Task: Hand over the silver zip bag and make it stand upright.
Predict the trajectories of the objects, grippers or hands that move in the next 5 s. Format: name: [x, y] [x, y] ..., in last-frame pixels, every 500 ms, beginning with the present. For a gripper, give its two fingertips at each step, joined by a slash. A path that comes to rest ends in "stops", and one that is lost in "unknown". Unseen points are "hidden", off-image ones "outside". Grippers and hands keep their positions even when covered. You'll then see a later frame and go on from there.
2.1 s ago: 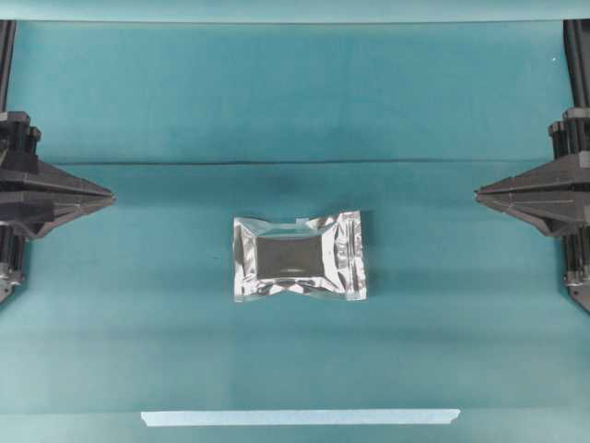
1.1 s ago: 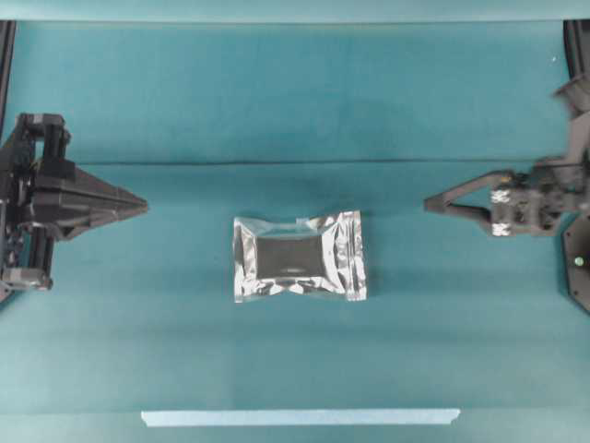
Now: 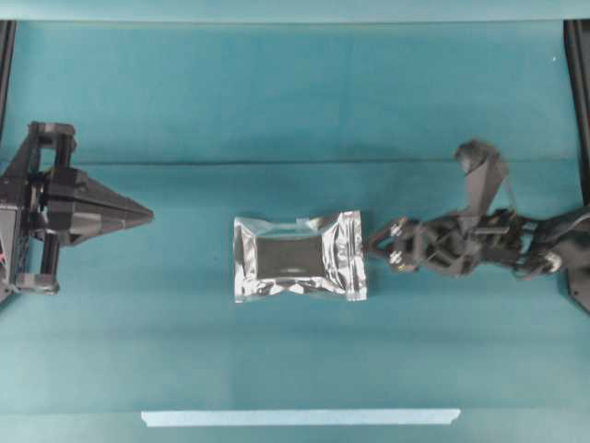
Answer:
silver zip bag: [300, 257] [300, 257] [300, 257] [298, 255] [297, 254] [299, 251] [305, 247] [310, 243] [305, 235] [300, 229] [300, 240]
left gripper: [153, 214]/[153, 218] [154, 212]/[154, 217] [154, 209]/[154, 214] [154, 208]/[154, 212] [153, 206]/[153, 210] [153, 203]/[153, 208] [153, 199]/[153, 204] [154, 196]/[154, 201] [163, 202]/[163, 207] [174, 208]/[174, 212] [184, 201]/[187, 233]
right gripper: [363, 243]/[363, 247] [333, 253]/[333, 258] [323, 254]/[323, 259] [326, 252]/[326, 257] [329, 250]/[329, 255] [328, 244]/[328, 249] [321, 232]/[323, 237] [314, 221]/[317, 226] [310, 219]/[312, 224] [307, 218]/[307, 223] [306, 229]/[306, 235]

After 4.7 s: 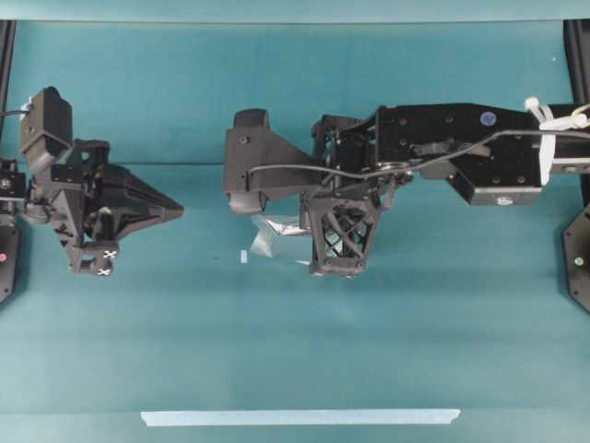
left gripper: [183, 209]/[183, 213] [185, 197]/[189, 243] [194, 200]/[196, 247] [205, 206]/[207, 253] [219, 214]/[221, 261] [236, 215]/[237, 263] [259, 214]/[261, 260] [281, 212]/[284, 257] [296, 214]/[301, 254] [300, 220]/[306, 251] [302, 224]/[309, 249]

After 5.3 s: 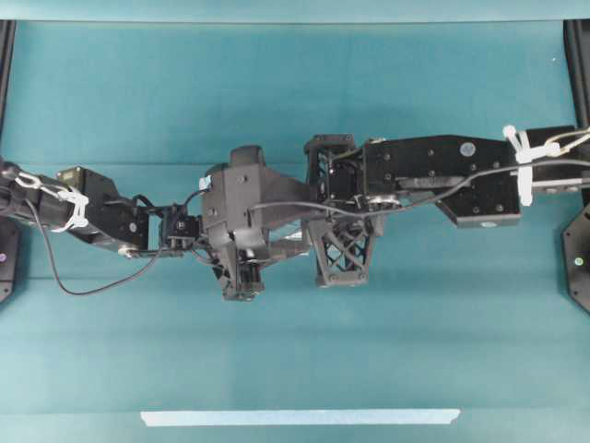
right gripper: [308, 220]/[308, 244] [303, 200]/[301, 263] [313, 189]/[311, 257] [349, 181]/[343, 238] [397, 177]/[389, 230] [401, 185]/[394, 237] [402, 187]/[396, 239] [402, 187]/[396, 240] [403, 193]/[397, 245] stops

